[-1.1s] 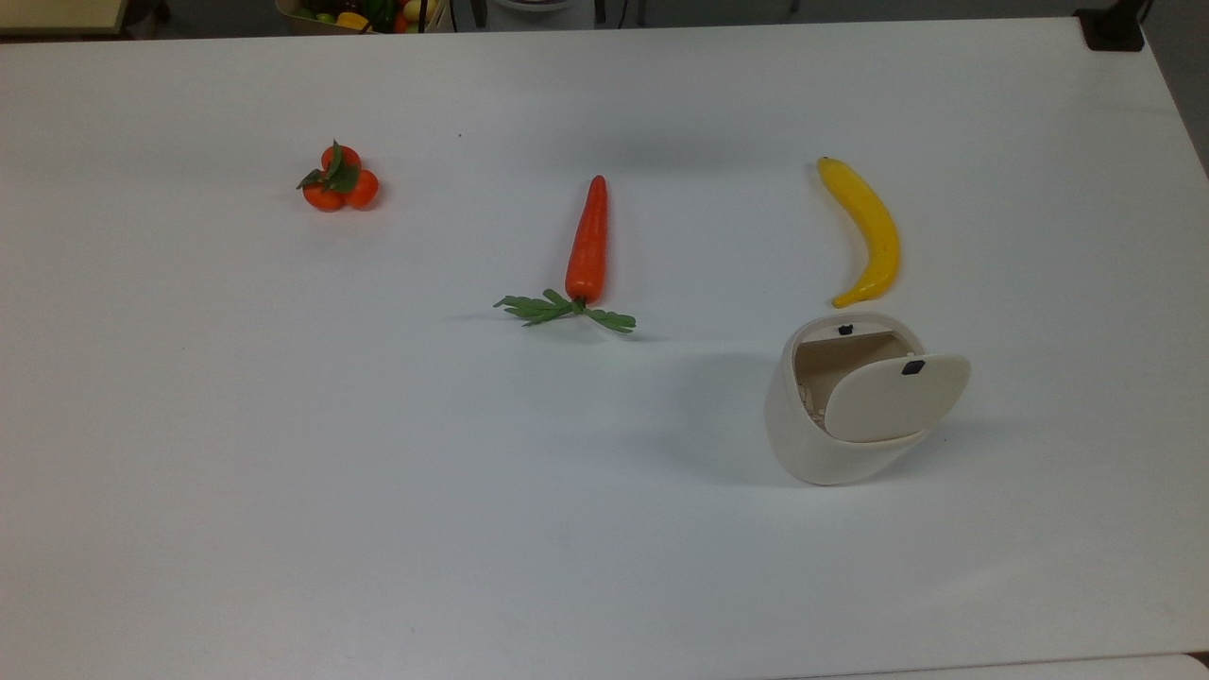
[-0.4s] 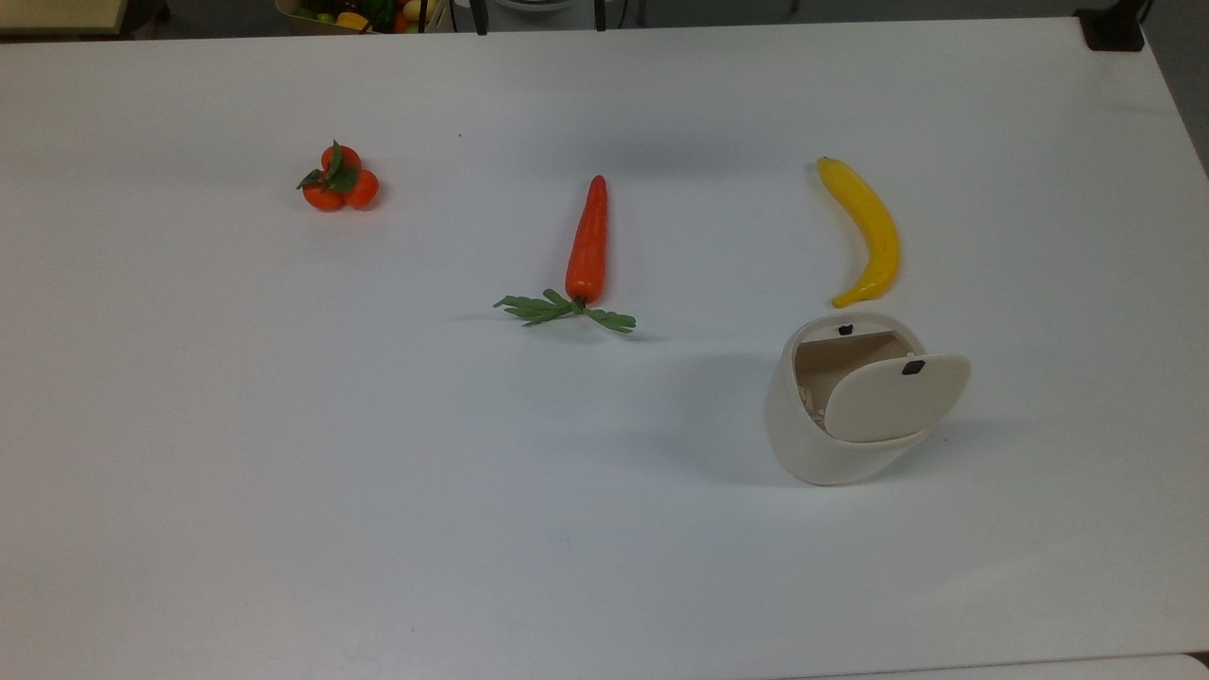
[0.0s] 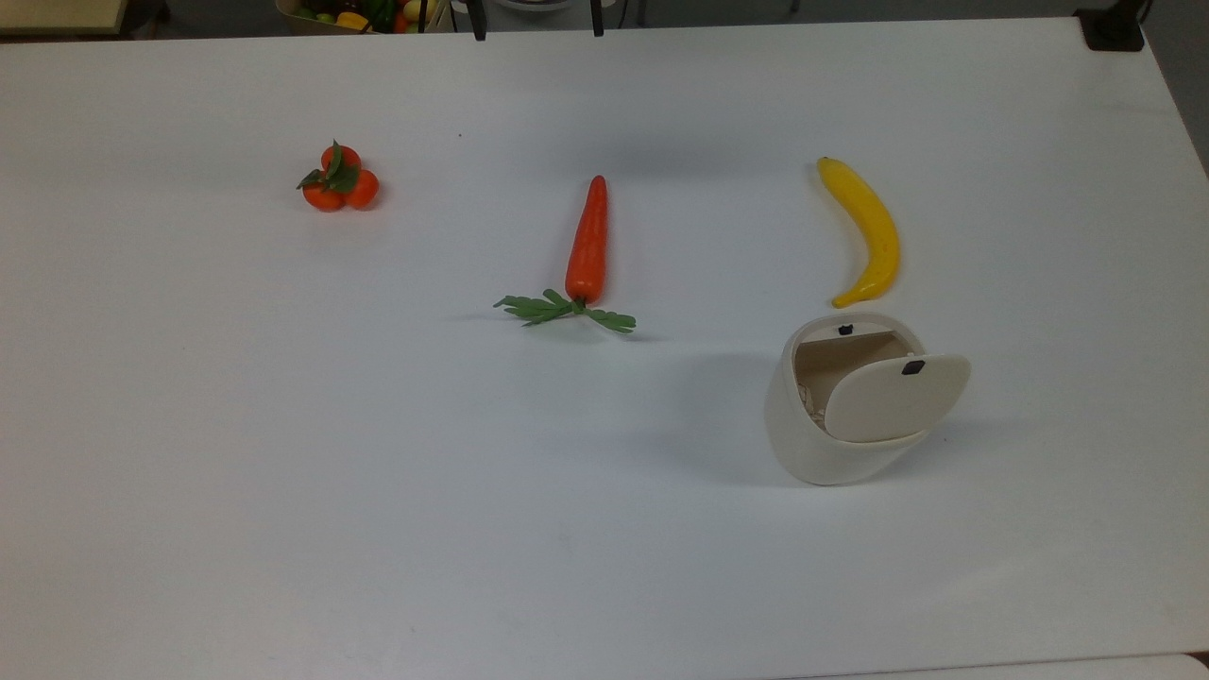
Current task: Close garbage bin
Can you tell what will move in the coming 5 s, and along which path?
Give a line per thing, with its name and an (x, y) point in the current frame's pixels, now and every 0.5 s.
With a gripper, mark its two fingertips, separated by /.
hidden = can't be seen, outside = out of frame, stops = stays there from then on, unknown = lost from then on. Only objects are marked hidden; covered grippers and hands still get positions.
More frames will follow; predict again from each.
gripper: (490, 34)/(596, 31) (510, 52)/(583, 50) (544, 56)/(561, 56) (570, 54)/(571, 54) (573, 57)/(574, 57) (582, 94)/(583, 94) (689, 156)/(690, 156) (780, 237)/(781, 237) (841, 312)/(842, 312) (858, 370)/(860, 370) (859, 389)/(860, 389)

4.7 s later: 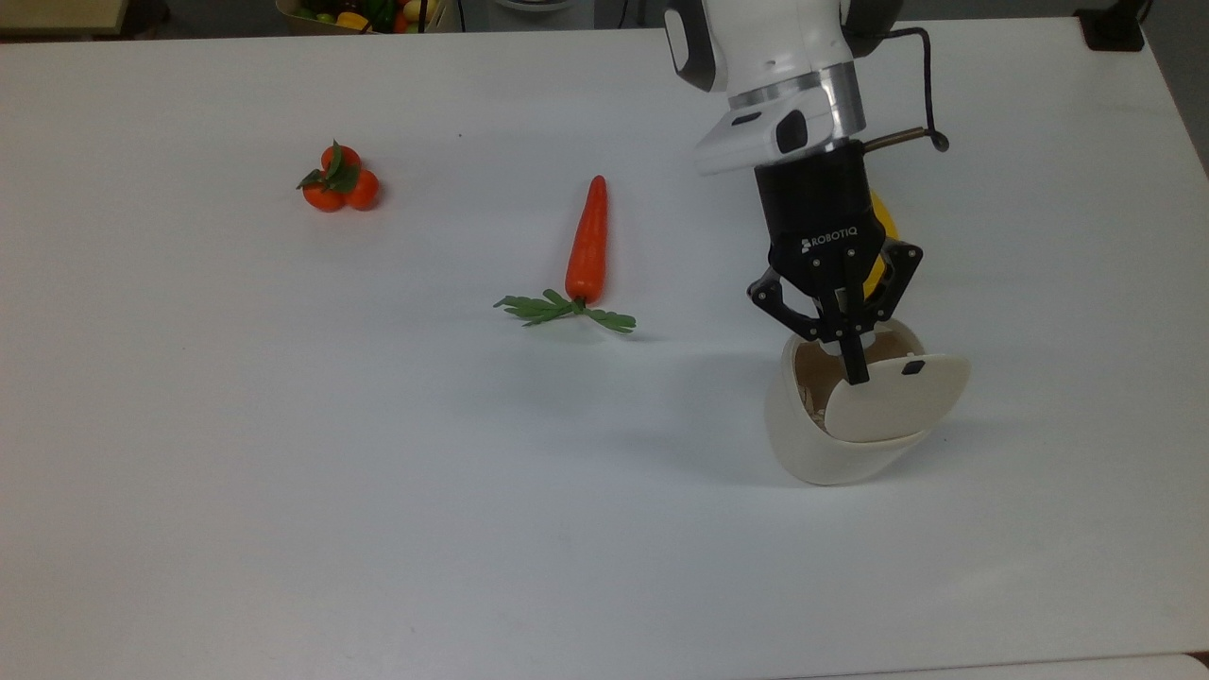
white garbage bin lid: (897, 399) (894, 392) (890, 385) (876, 376) (867, 378) stops
gripper: (858, 382)/(859, 382) (860, 389)/(861, 389) (891, 375)/(892, 375) (882, 362)/(883, 362) (861, 356)/(862, 355) (869, 348)/(870, 348) (868, 347)/(869, 347) (862, 348)/(862, 347) (804, 294)/(807, 293) (634, 139)/(697, 133) outside

